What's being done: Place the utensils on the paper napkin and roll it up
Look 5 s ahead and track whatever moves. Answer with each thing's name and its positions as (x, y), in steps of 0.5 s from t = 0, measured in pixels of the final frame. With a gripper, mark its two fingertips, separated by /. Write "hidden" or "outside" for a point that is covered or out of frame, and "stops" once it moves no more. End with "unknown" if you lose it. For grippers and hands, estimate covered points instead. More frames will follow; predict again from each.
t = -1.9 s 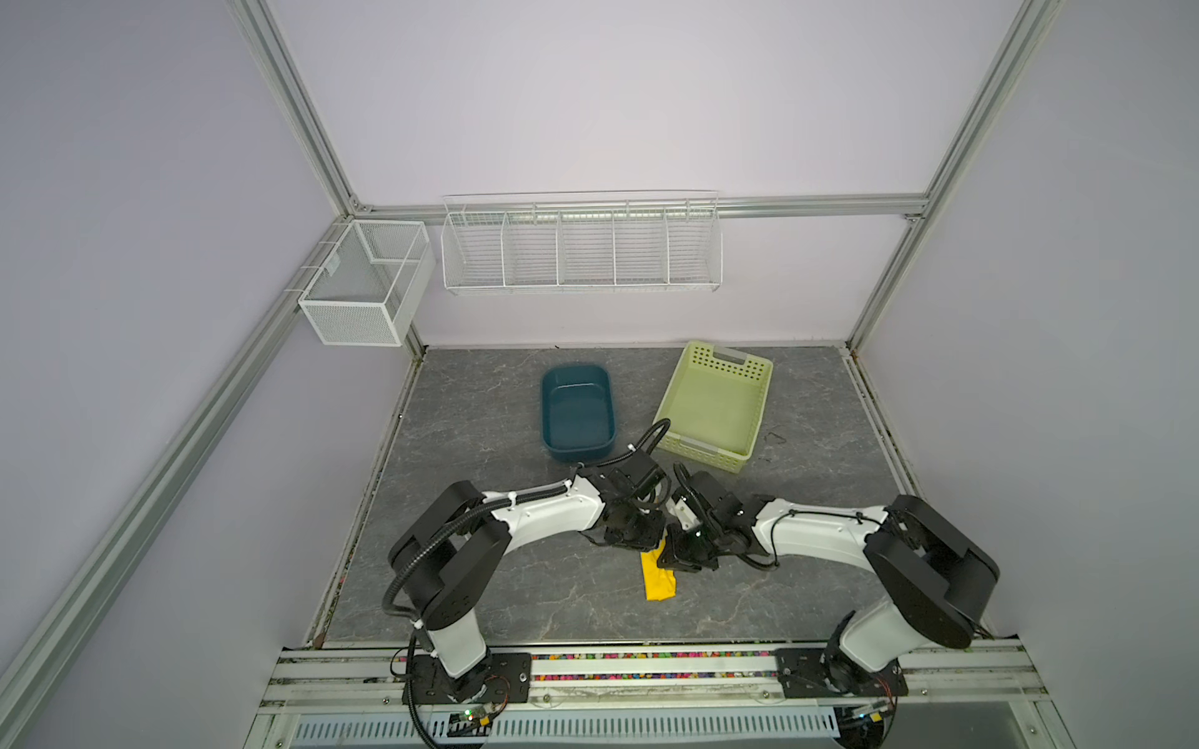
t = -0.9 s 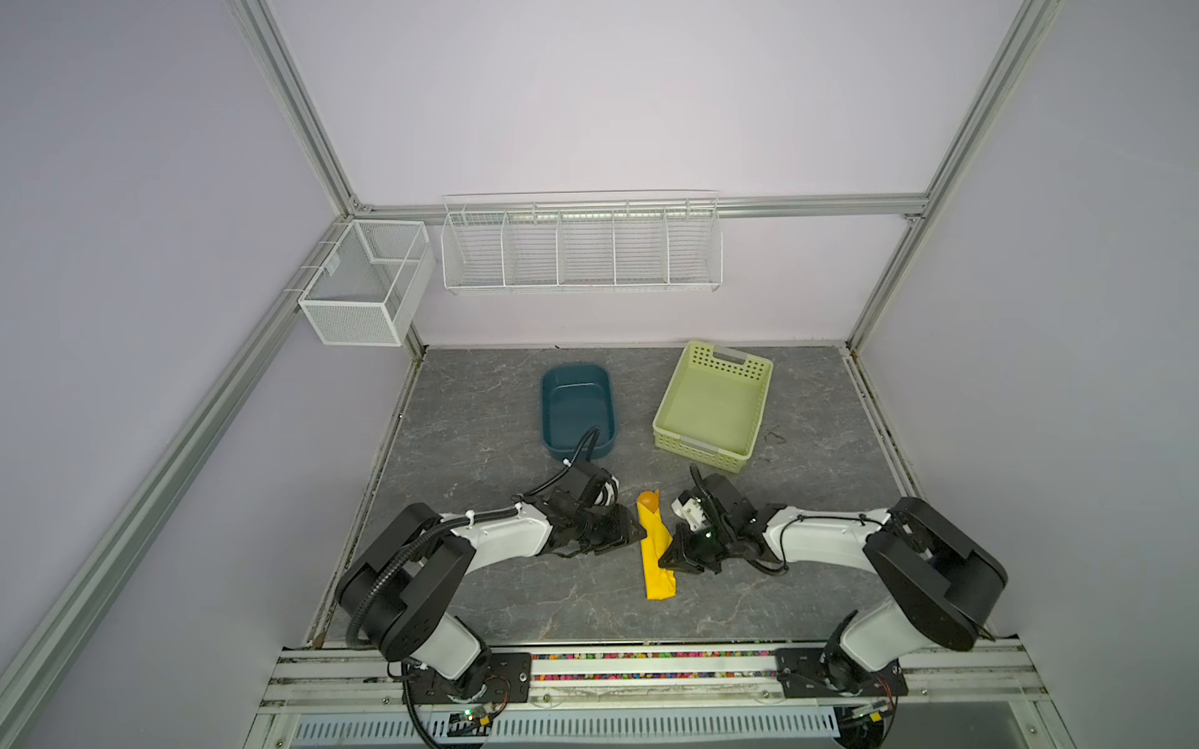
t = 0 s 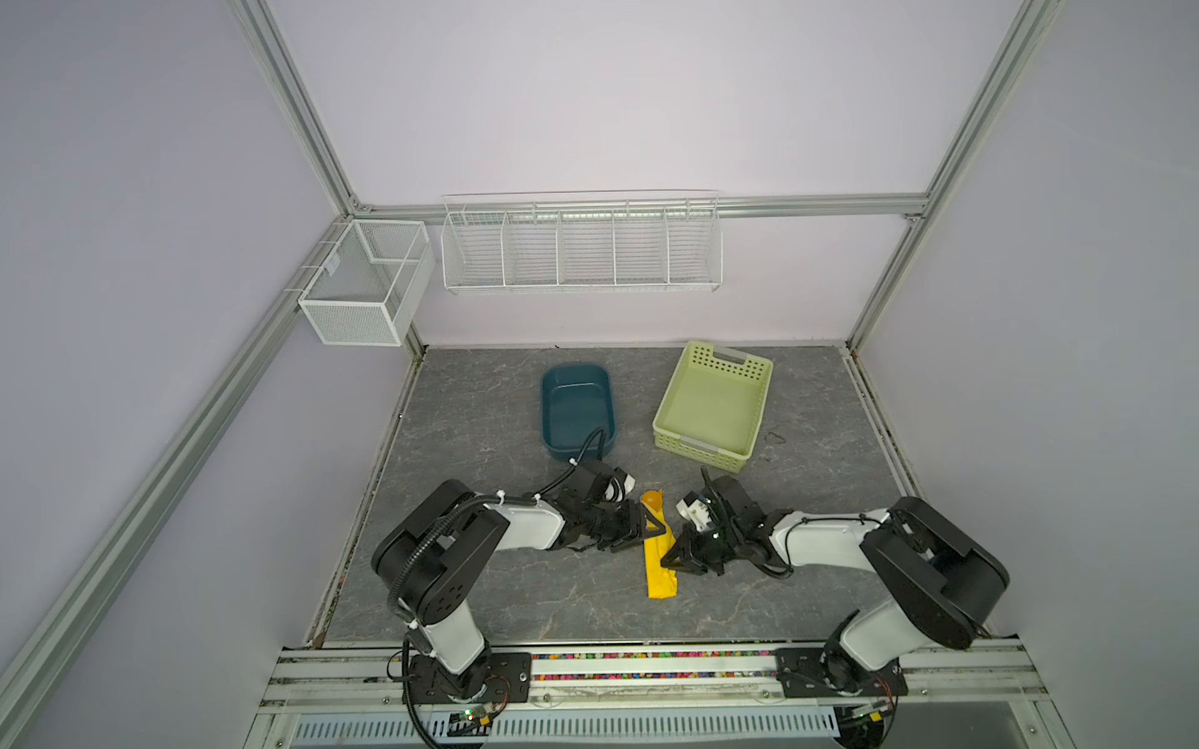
yellow napkin roll with utensils: (658, 545) (658, 545) (658, 545) (658, 546) (658, 540) (658, 528) (665, 475) (674, 439) stops
left gripper: (667, 530)/(656, 522) (663, 534)/(658, 526) (658, 537)/(655, 530) (655, 539)/(653, 533) (653, 531)/(650, 527) (651, 518)/(647, 517) (653, 467)/(649, 470) (661, 434)/(658, 438) (660, 432)/(657, 435) (657, 437)/(653, 439) (654, 440)/(650, 442)
right gripper: (659, 564)/(667, 554) (659, 564)/(667, 554) (659, 564)/(666, 557) (662, 564)/(666, 558) (669, 557)/(674, 551) (680, 545)/(685, 538) (700, 518)/(709, 512) (703, 511)/(712, 492) (690, 509)/(702, 490) (675, 507)/(689, 493) (665, 503)/(679, 493)

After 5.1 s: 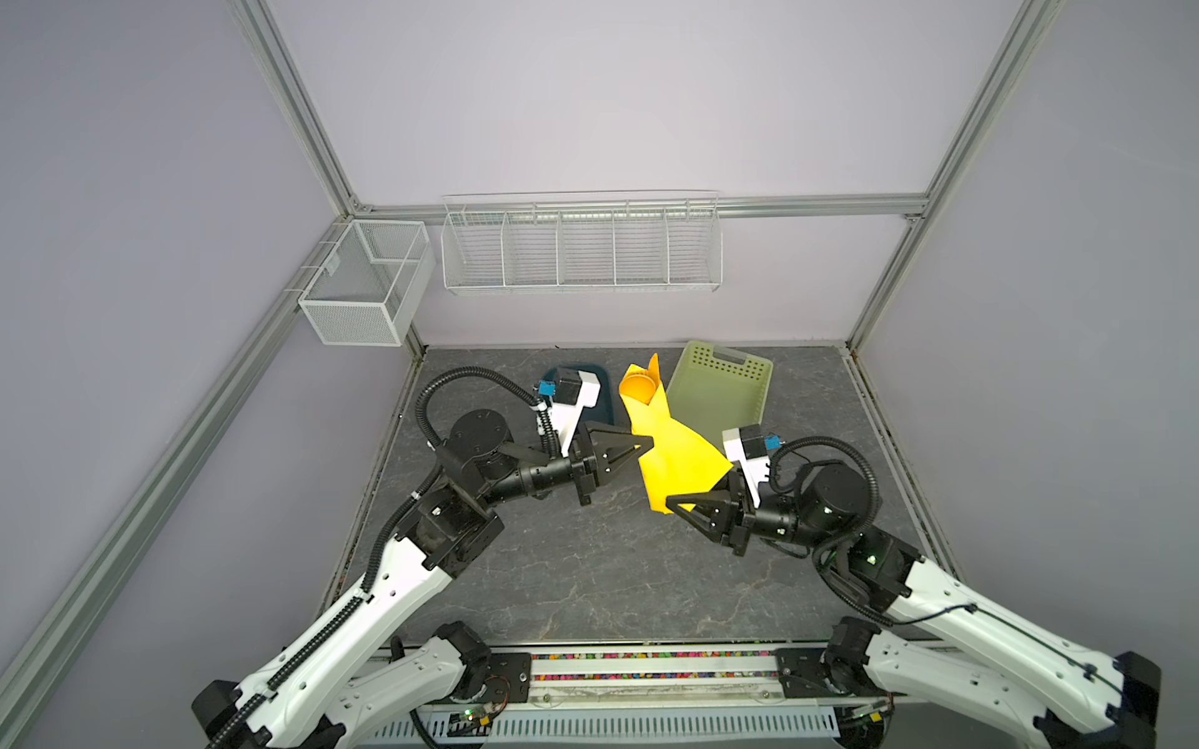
yellow napkin roll with utensils: (671, 440) (674, 438) (688, 434) (693, 430) (695, 428) (695, 425) (694, 421) stops
left gripper: (654, 440)/(650, 442) (656, 440)/(652, 440) (661, 444)/(648, 423) (680, 450)/(663, 429) (690, 452)/(672, 431) (692, 449)/(676, 432) (692, 443)/(680, 435) (689, 438)/(683, 438) stops
right gripper: (667, 500)/(680, 492) (671, 496)/(680, 494) (680, 492)/(686, 491) (679, 490)/(684, 488) (678, 486)/(684, 485) (678, 483)/(684, 482) (677, 484)/(685, 483) (684, 487)/(700, 481) (718, 467)/(733, 459) (742, 444)/(749, 437) (733, 440)/(738, 432)

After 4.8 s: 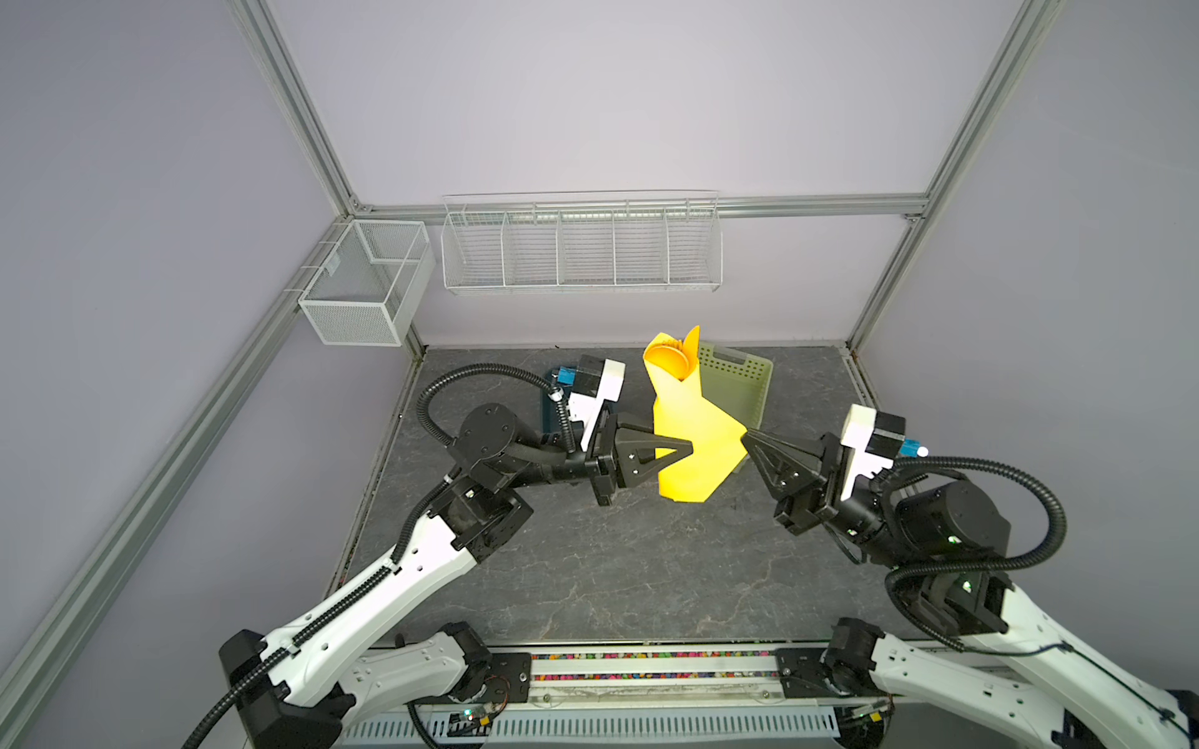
right gripper: (740, 438)/(746, 433) (724, 444)/(727, 431) (707, 449)/(708, 429) (700, 458)/(702, 434) (699, 469)/(705, 443) (697, 478)/(703, 448) (688, 479)/(698, 449) (679, 477)/(693, 450) (676, 475)/(691, 454) stops

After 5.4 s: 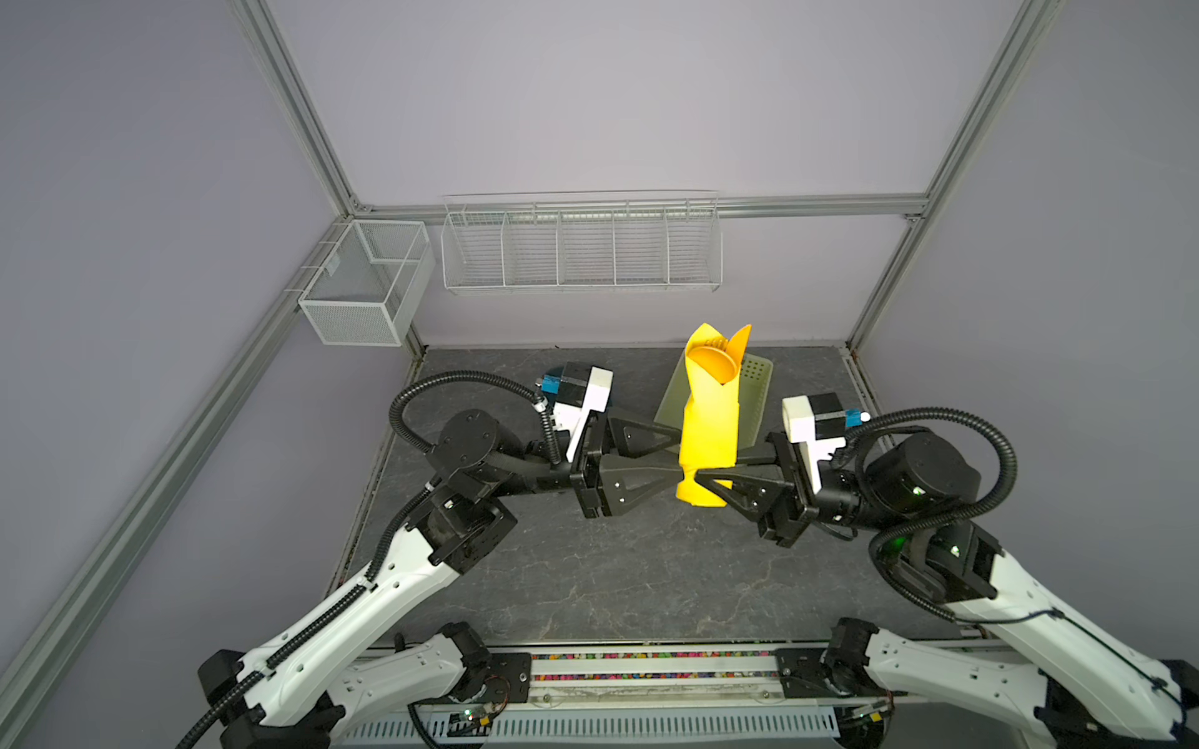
yellow napkin roll with utensils: (710, 416) (697, 424) (689, 426) (687, 420) (684, 412) (682, 411) (681, 414) (682, 423) (677, 429) stops
left gripper: (684, 472)/(684, 434) (694, 483)/(689, 444) (698, 465)/(689, 446) (699, 449)/(691, 446) (697, 441)/(690, 440) (695, 442)/(688, 440) (693, 448)/(685, 440) (694, 458)/(681, 432) (694, 454)/(676, 430) (686, 445)/(672, 429) (684, 439)/(671, 429)
right gripper: (695, 476)/(706, 464) (690, 486)/(703, 469) (682, 485)/(697, 471) (684, 489)/(699, 464) (682, 489)/(697, 464) (671, 486)/(690, 467) (660, 485)/(681, 473) (661, 493)/(676, 486) stops

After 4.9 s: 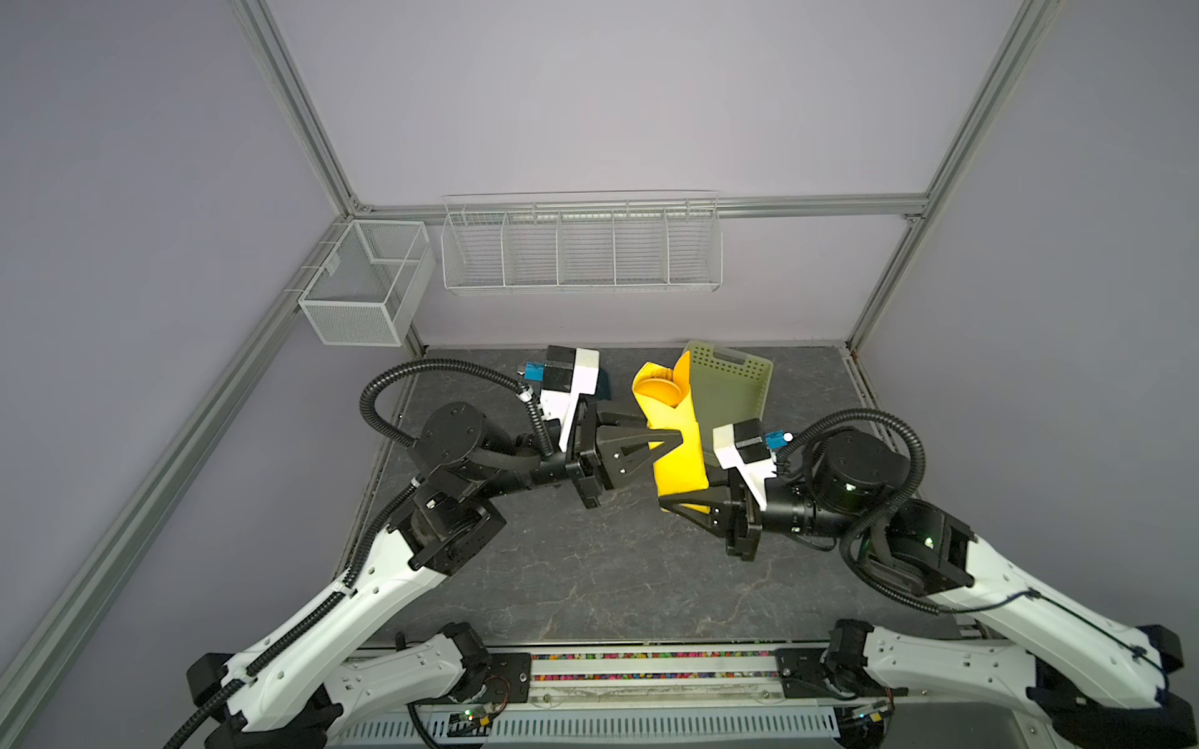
left gripper: (682, 436)/(671, 429) (691, 451)/(674, 431) (700, 460)/(684, 444) (704, 463)/(693, 457) (703, 463)/(695, 460) (701, 463)/(695, 461) (699, 464)/(692, 460) (693, 464)/(685, 458) stops
right gripper: (659, 500)/(674, 492) (661, 500)/(676, 492) (663, 498)/(678, 489) (665, 498)/(683, 483) (688, 498)/(702, 477) (687, 488)/(700, 474) (687, 484)/(697, 475) (692, 486)/(704, 472) (696, 485)/(708, 466) (698, 477)/(709, 459) (701, 469)/(710, 458)

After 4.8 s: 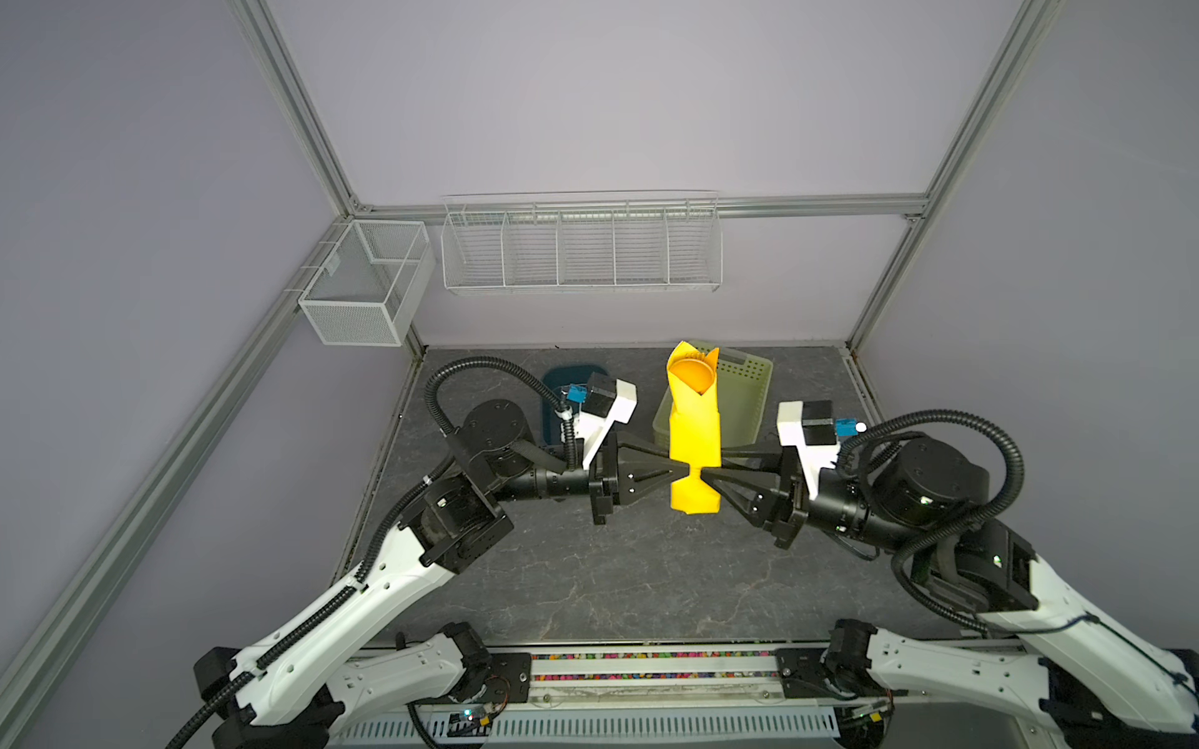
yellow napkin roll with utensils: (695, 429) (695, 427) (696, 399) (697, 371) (697, 358) (693, 376) (688, 388) (685, 395) stops
left gripper: (689, 466)/(684, 463) (689, 466)/(684, 461) (645, 445)/(635, 438) (601, 424)/(587, 415) (575, 419)/(562, 416) (570, 448)/(555, 444) stops
right gripper: (701, 472)/(710, 457) (701, 464)/(710, 459) (700, 431)/(707, 427) (699, 398)/(705, 396) (697, 373)/(701, 376) (691, 384)/(695, 388) (686, 393)/(691, 397) (685, 402)/(690, 402) (685, 408)/(691, 405) (691, 409)/(700, 401) (696, 415)/(710, 400)

